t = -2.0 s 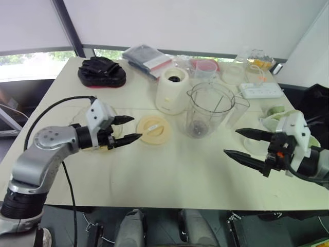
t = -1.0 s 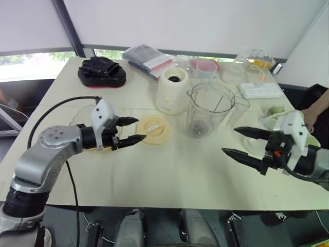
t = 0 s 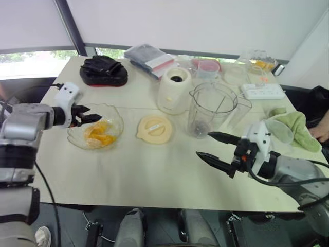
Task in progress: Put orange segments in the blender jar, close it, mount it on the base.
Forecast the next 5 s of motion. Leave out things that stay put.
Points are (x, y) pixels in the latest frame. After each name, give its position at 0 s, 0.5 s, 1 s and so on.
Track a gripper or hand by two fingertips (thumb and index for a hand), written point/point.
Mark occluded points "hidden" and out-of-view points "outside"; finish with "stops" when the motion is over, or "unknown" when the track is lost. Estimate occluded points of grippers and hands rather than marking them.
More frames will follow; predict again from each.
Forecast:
orange segment: (96, 128) (96, 128) (96, 128) (96, 128) (97, 128) (99, 127) (108, 118) (115, 102) (140, 86) (180, 92) (214, 105)
left gripper: (102, 117)/(90, 109) (102, 119)/(93, 114) (101, 124)/(94, 120) (104, 126)/(98, 122) (105, 128)/(100, 124) (107, 132)/(101, 125) (111, 123)/(110, 116) (118, 101)/(120, 96) (144, 83)/(145, 78) (188, 90)/(186, 84) (225, 97)/(218, 86)
right gripper: (196, 152)/(208, 133) (193, 153)/(204, 133) (192, 153)/(203, 134) (193, 153)/(203, 134) (193, 154)/(204, 135) (193, 153)/(205, 134) (196, 152)/(208, 133) (199, 150)/(211, 132) (200, 152)/(213, 135) (202, 155)/(219, 141) (204, 157)/(225, 145)
human hand: (310, 132)/(315, 140) (316, 136)/(320, 143) outside outside outside outside outside outside outside outside outside

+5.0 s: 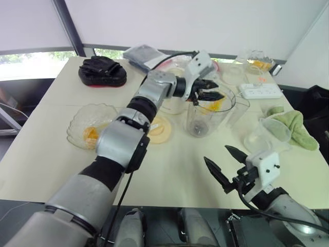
orange segment: (214, 105) (208, 117) (202, 130) (201, 132) (201, 132) (201, 132) (200, 132) stops
left gripper: (225, 97)/(218, 86) (195, 111)/(191, 96) (165, 126)/(163, 107) (164, 136)/(160, 114) (164, 136)/(160, 113) (164, 136)/(158, 114) (170, 138)/(165, 115) (175, 138)/(170, 115) (175, 136)/(171, 113) (173, 135)/(168, 112) (172, 135)/(166, 112)
right gripper: (204, 157)/(225, 145) (217, 145)/(240, 136) (230, 133)/(255, 127) (233, 118)/(257, 115) (228, 114)/(249, 111) (225, 121)/(246, 118) (259, 132)/(286, 133) (285, 140)/(314, 146) (281, 147)/(307, 152) (278, 143)/(299, 148) (280, 141)/(293, 144)

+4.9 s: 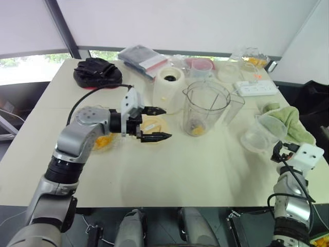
translucent plastic measuring cup: (264, 134) (269, 137) (282, 136) (295, 71) (249, 55) (236, 60) (236, 64) (249, 69) (275, 85) (285, 108) (273, 125)
right gripper: (280, 141)/(295, 145) (278, 140)/(284, 140) (291, 136)/(297, 136) (307, 74)/(314, 74) (273, 37)/(281, 34) (260, 37)/(265, 34) (257, 39)/(262, 36) (270, 52)/(276, 49) (294, 81)/(300, 80) (300, 111)/(306, 111) (288, 129)/(294, 130)

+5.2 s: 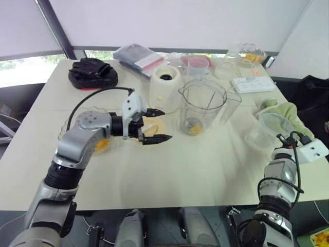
orange segment: (195, 130) (195, 130) (196, 130) (197, 130) (198, 130) (199, 130) (202, 131) stops
translucent plastic measuring cup: (268, 132) (267, 133) (266, 134) (268, 135) (269, 136) (270, 137) (274, 139) stops
pale yellow blender lid: (149, 129) (149, 129) (149, 129) (150, 129) (151, 129) (152, 129) (154, 129) (155, 129) (155, 130) (155, 130) (161, 118)
clear blender jar: (203, 106) (203, 106) (204, 106) (206, 107) (208, 107) (208, 107) (212, 108) stops
left gripper: (172, 136)/(165, 113) (173, 135)/(166, 113) (172, 134)/(164, 112) (166, 132)/(159, 112) (159, 131)/(154, 113) (153, 134)/(150, 119) (154, 127)/(151, 120) (155, 128)/(152, 120) (157, 130)/(153, 122) (158, 130)/(155, 125) (163, 118)/(161, 112)
right gripper: (283, 137)/(289, 138) (279, 141)/(289, 143) (267, 145)/(281, 146) (244, 146)/(262, 144) (220, 147)/(240, 141) (198, 145)/(215, 133) (193, 140)/(210, 124) (191, 142)/(208, 126) (192, 142)/(208, 127) (194, 142)/(211, 127) (218, 127)/(238, 120)

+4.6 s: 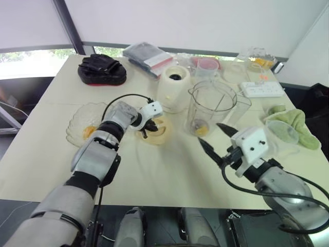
orange segment: (203, 132) (203, 132) (203, 132) (202, 132) (201, 132) (193, 132) (178, 137) (176, 139) (177, 140) (179, 141) (182, 142)
pale yellow blender lid: (155, 130) (162, 114) (163, 107) (162, 105) (161, 97) (168, 80) (180, 76) (182, 87) (179, 97) (181, 104) (184, 108)
clear blender jar: (213, 108) (213, 108) (213, 108) (212, 108) (211, 108) (202, 109) (181, 112) (178, 116) (179, 117) (181, 119) (185, 120)
left gripper: (158, 130)/(156, 126) (165, 115)/(162, 108) (165, 108)/(163, 101) (163, 107)/(161, 99) (163, 98)/(160, 90) (170, 82)/(167, 73) (183, 78)/(180, 68) (185, 88)/(183, 78) (181, 98)/(181, 89) (183, 105)/(183, 96) (187, 109)/(187, 101)
right gripper: (198, 137)/(216, 123) (223, 125)/(244, 119) (232, 116)/(253, 114) (231, 111)/(250, 110) (231, 109)/(244, 109) (223, 108)/(230, 107) (203, 108)/(211, 107) (200, 110)/(207, 109) (201, 112)/(208, 110) (204, 114)/(211, 113) (207, 117)/(215, 115)

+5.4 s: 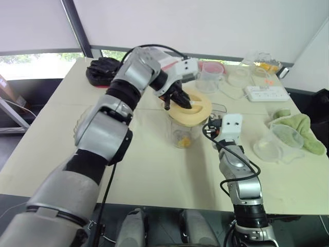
orange segment: (185, 142) (183, 142) (183, 142) (185, 140) (196, 121) (204, 74) (180, 68) (174, 73) stops
translucent plastic measuring cup: (279, 143) (277, 142) (277, 142) (277, 142) (277, 141) (271, 137) hidden hidden hidden hidden hidden
pale yellow blender lid: (188, 107) (185, 107) (184, 108) (187, 105) (205, 79) (216, 12) (181, 5) (173, 15) (171, 14) (172, 13) (174, 13)
clear blender jar: (188, 120) (186, 120) (186, 120) (188, 118) (204, 97) (212, 44) (181, 38) (174, 45) stops
left gripper: (191, 108)/(190, 100) (189, 112)/(189, 95) (197, 76)/(188, 66) (168, 84)/(158, 74) (157, 117)/(148, 104) (163, 125)/(151, 113) (154, 122)/(139, 113) (149, 122)/(134, 113) (149, 122)/(133, 115) stops
right gripper: (211, 117)/(218, 115) (208, 116)/(215, 114) (208, 116)/(215, 114) (211, 114)/(218, 112) (228, 93)/(235, 92) (241, 34)/(248, 32) (207, 26)/(214, 25) (199, 34)/(205, 32) stops

